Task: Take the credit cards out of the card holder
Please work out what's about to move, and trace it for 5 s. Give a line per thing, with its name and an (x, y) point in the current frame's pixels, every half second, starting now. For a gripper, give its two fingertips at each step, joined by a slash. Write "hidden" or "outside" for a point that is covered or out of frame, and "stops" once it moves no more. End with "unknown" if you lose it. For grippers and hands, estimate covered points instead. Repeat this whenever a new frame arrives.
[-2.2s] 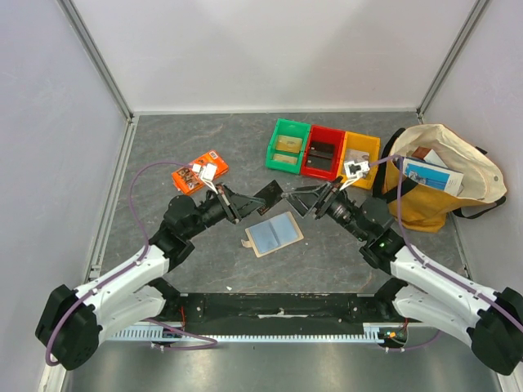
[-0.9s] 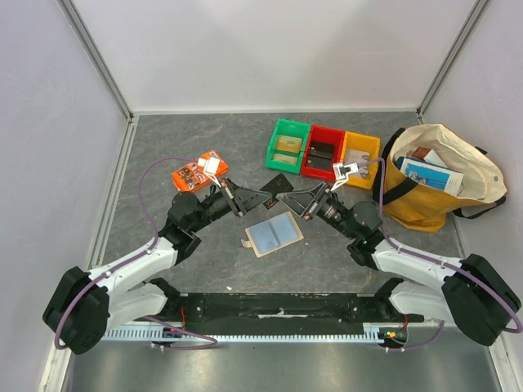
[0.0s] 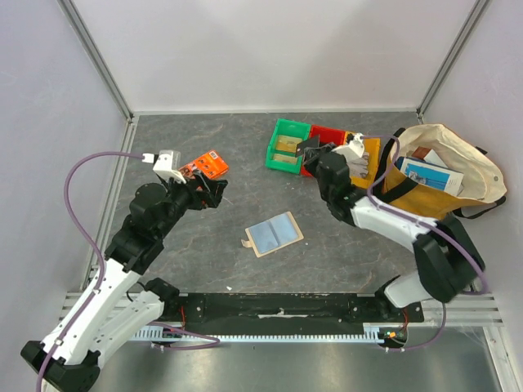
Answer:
black credit card: (309, 147) hidden hidden hidden hidden (321, 154) stops
robot's left gripper: (202, 179)/(225, 180) (190, 186)/(214, 186) (189, 186)/(213, 186) (190, 187)/(214, 187) (193, 188)/(216, 188) (218, 209)/(237, 209) (230, 242)/(245, 240) (239, 245)/(249, 243) (244, 247)/(244, 247) (240, 251)/(240, 251) (234, 241)/(241, 240)
robot's right gripper: (308, 149)/(308, 149) (323, 147)/(323, 147) (321, 146)/(322, 147) (320, 149)/(324, 154) (308, 138)/(324, 150) (273, 187)/(294, 182) (262, 239)/(279, 226) (262, 248)/(277, 235) (262, 244)/(275, 234) (282, 228)/(292, 222) (272, 218)/(284, 211)

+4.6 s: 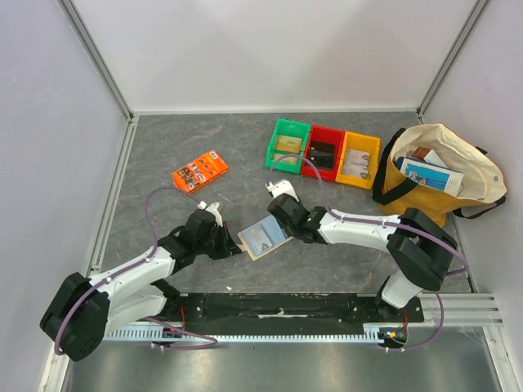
silver credit card: (257, 240) (257, 240) (257, 240) (258, 239) (259, 239) (261, 238) (263, 237) (264, 237) (264, 236) (268, 231) (274, 224)
robot's left gripper: (240, 251)/(240, 251) (235, 234)/(242, 233) (250, 230)/(252, 230) (248, 243)/(248, 243) (249, 242)/(249, 242) (249, 242)/(249, 242) (249, 240)/(251, 240) (255, 238)/(255, 238) stops
robot's right gripper: (288, 225)/(298, 219) (266, 218)/(278, 212) (266, 231)/(272, 229) (266, 236)/(270, 235) (265, 237)/(267, 236) (270, 234)/(270, 234) stops

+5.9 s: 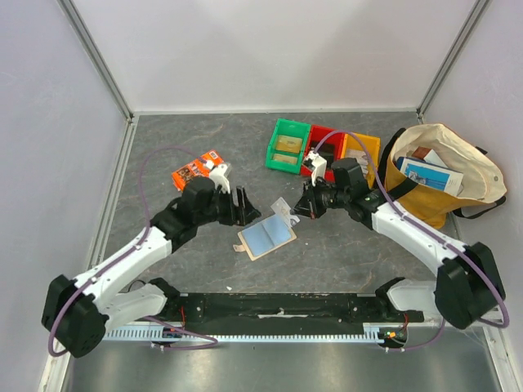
silver credit card: (284, 212) (282, 221) (279, 225) (273, 212) (269, 201) (272, 195) (276, 191) (292, 181) (328, 167) (355, 158) hidden
robot's left gripper: (243, 211)/(259, 214) (263, 192)/(271, 208) (272, 217)/(272, 222) (271, 214)/(271, 214) (261, 193)/(261, 193) (260, 186)/(260, 186) (263, 185)/(263, 185) (255, 188)/(259, 182) (205, 168)/(223, 165) (194, 180)/(216, 179) (192, 181)/(215, 180)
robot's right gripper: (291, 211)/(291, 211) (287, 218)/(287, 218) (283, 226)/(283, 226) (283, 226)/(289, 210) (277, 219)/(290, 198) (274, 207)/(285, 205) (277, 194)/(280, 194) (288, 188)/(288, 188) (340, 165)/(340, 165) (351, 161)/(351, 161) (359, 157)/(359, 157)

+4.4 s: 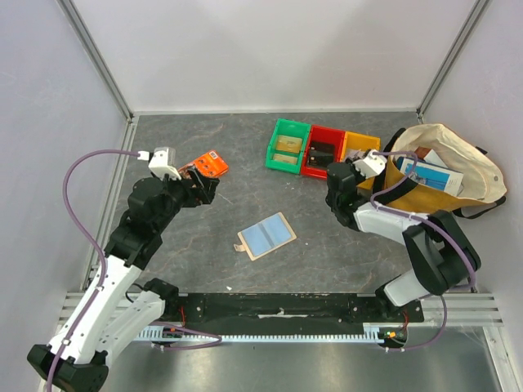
robot's left gripper: (195, 180)/(217, 178) (192, 181)/(215, 180) (192, 181)/(215, 180) (192, 182)/(215, 182) (194, 183)/(216, 182) (204, 189)/(225, 189) (226, 239)/(245, 238) (233, 252)/(241, 251) (236, 254)/(236, 254) stops
robot's right gripper: (349, 161)/(349, 161) (359, 157)/(359, 157) (352, 159)/(352, 159) (353, 162)/(358, 166) (348, 150)/(365, 163) (301, 159)/(327, 163) (258, 218)/(279, 206) (252, 251)/(269, 235) (256, 250)/(268, 238) (258, 245)/(267, 237) (263, 233)/(278, 223)

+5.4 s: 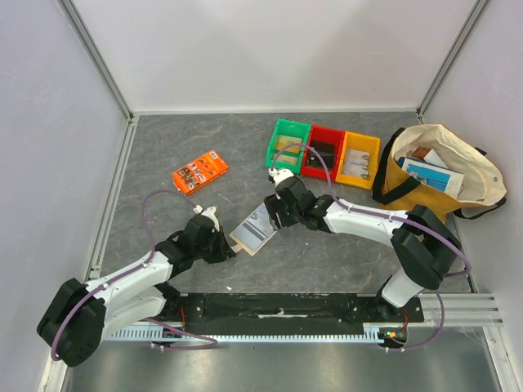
silver credit card: (265, 219) (266, 223) (266, 223) (266, 223) (266, 223) (265, 223) (262, 225) (259, 226) (259, 226) (254, 229) (244, 231)
robot's left gripper: (233, 254)/(233, 254) (225, 249)/(228, 248) (225, 220)/(239, 217) (245, 224)/(257, 220) (250, 226)/(261, 221) (252, 224)/(260, 219) (255, 226)/(255, 226) (252, 228)/(252, 228) (252, 230)/(256, 228) (251, 229)/(251, 229) (239, 233)/(239, 233)
robot's right gripper: (271, 221)/(288, 213) (270, 224)/(282, 216) (268, 221)/(272, 219) stops

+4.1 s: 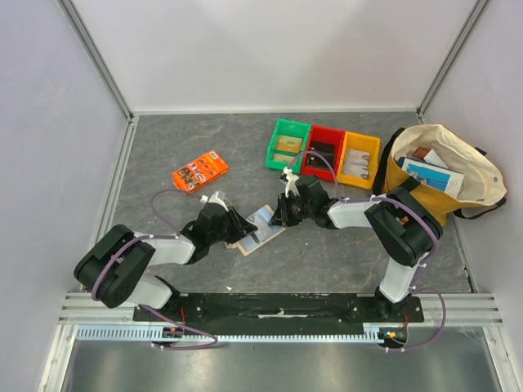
silver credit card: (259, 226) (251, 230) (244, 230) (256, 222) (261, 219) (261, 219) (262, 217) (264, 209) (264, 203) (265, 197) (266, 196)
robot's left gripper: (254, 229)/(256, 228) (248, 231)/(248, 231) (237, 231)/(237, 231) (247, 228)/(247, 228) (254, 218)/(254, 218) (255, 230)/(255, 230) (238, 206)/(251, 221) (244, 204)/(254, 212) (252, 200)/(256, 202) stops
robot's right gripper: (270, 224)/(271, 224) (270, 224)/(271, 223) (269, 220)/(276, 218) (263, 225)/(272, 214) (267, 228)/(269, 216) (269, 226)/(269, 224) (270, 217)/(270, 217) (276, 207)/(276, 207) (275, 203)/(275, 203) (274, 210)/(277, 207) (266, 208)/(269, 206)

